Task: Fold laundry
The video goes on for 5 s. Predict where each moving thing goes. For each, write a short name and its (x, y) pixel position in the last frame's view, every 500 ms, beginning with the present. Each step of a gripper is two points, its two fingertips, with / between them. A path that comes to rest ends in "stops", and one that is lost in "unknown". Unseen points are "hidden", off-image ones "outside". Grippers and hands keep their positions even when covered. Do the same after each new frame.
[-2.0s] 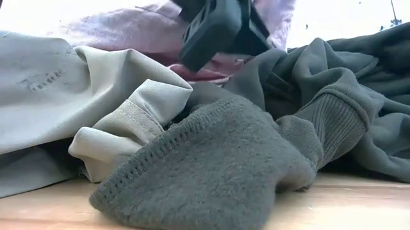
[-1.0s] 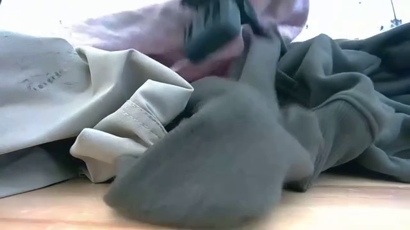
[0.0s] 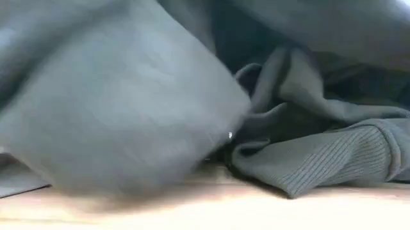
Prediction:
olive green sweatshirt: (218, 89) (211, 97) (203, 104) (202, 105) (202, 105) (202, 105) (202, 104) (202, 102) (202, 107) stops
pink woven shirt: hidden hidden (237, 26) (237, 26) (237, 26) (234, 25) (224, 22) hidden (236, 19) (214, 19) (209, 15)
right gripper: outside outside (307, 8)/(319, 13) (307, 8)/(319, 13) (307, 8)/(319, 13) (307, 6)/(318, 11) (307, 0)/(312, 2) outside outside outside outside

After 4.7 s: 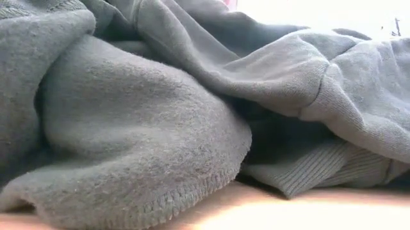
olive green sweatshirt: (202, 107) (202, 107) (202, 109) (202, 114) (202, 116) stops
pink woven shirt: (205, 19) (212, 12) (245, 32) (295, 70) (295, 82) (295, 86) stops

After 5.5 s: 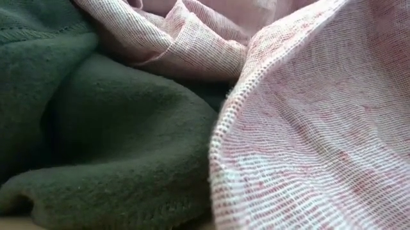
pink woven shirt: (295, 84) (247, 58) (199, 32) (180, 22) (193, 35) (187, 40) (184, 42) (180, 43) stops
left gripper: outside outside outside outside outside (206, 29)/(211, 25) (194, 27)/(199, 25) (182, 25)/(188, 24) (160, 8)/(167, 10) outside (112, 24)/(122, 27)

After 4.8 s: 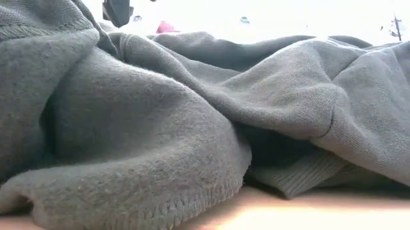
pink woven shirt: (179, 43) (176, 43) (173, 42) (175, 39) (182, 31) (187, 27) hidden hidden hidden hidden hidden
left gripper: (111, 26)/(122, 28) (112, 21)/(122, 25) (112, 17)/(123, 21) (112, 14)/(123, 19) outside outside outside (183, 54)/(195, 54) outside outside outside
right gripper: outside outside outside outside outside outside outside (322, 1)/(325, 2) (321, 2)/(324, 2) (320, 2)/(323, 3) (311, 9)/(318, 11)

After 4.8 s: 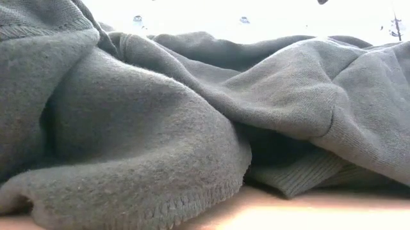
blue garment: hidden hidden hidden hidden hidden hidden hidden hidden hidden (280, 16) (250, 7)
left gripper: outside outside (181, 10)/(189, 14) (184, 19)/(191, 23) (181, 19)/(188, 23) (179, 21)/(186, 25) (179, 20)/(186, 24) (181, 18)/(188, 22) outside outside outside
right gripper: (319, 3)/(323, 4) (299, 19)/(310, 21) (285, 39)/(302, 41) (291, 61)/(311, 64) outside outside outside (318, 65)/(330, 65) outside outside outside

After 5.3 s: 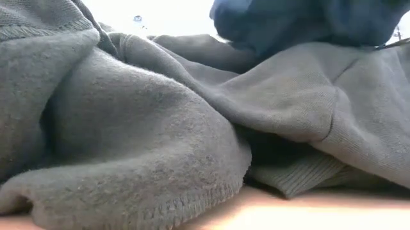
blue garment: (304, 16) (288, 19) (289, 20) (290, 22) (287, 24) (295, 30) (311, 38) stops

